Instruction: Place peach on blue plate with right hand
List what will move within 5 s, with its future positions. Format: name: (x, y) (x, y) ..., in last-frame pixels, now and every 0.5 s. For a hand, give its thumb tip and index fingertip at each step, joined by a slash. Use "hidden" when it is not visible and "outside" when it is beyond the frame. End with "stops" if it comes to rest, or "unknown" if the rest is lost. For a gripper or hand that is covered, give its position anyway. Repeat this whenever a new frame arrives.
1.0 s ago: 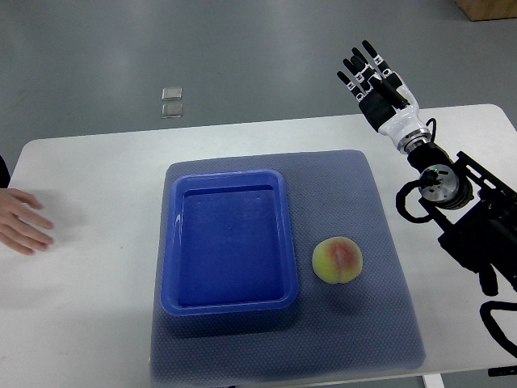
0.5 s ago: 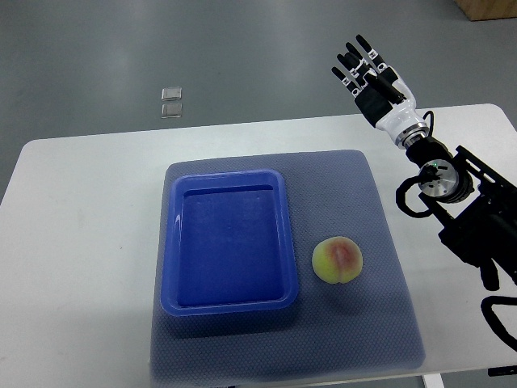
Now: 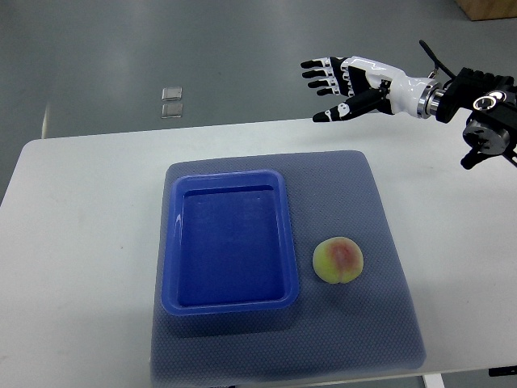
yellow-red peach: (338, 259) (338, 259) (338, 259) (338, 259) (338, 259) (337, 260) (343, 195) (321, 129) (248, 159) (206, 211) (220, 226)
right robot hand: (313, 119)/(301, 65) (353, 194)/(305, 150) (359, 240)/(311, 198) (360, 268)/(315, 225) (355, 278)/(312, 234) (346, 280)/(311, 242) (350, 215)/(316, 179) (327, 151)/(293, 111) (255, 181)/(223, 143) (214, 231)/(182, 196) (230, 247)/(196, 211)

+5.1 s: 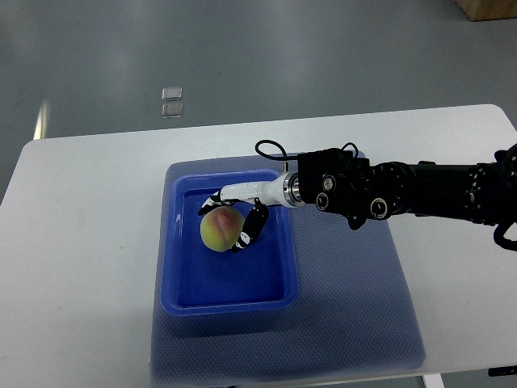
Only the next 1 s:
right robot hand: (233, 250)/(199, 213) (265, 162)/(254, 117) (291, 91)/(298, 39)

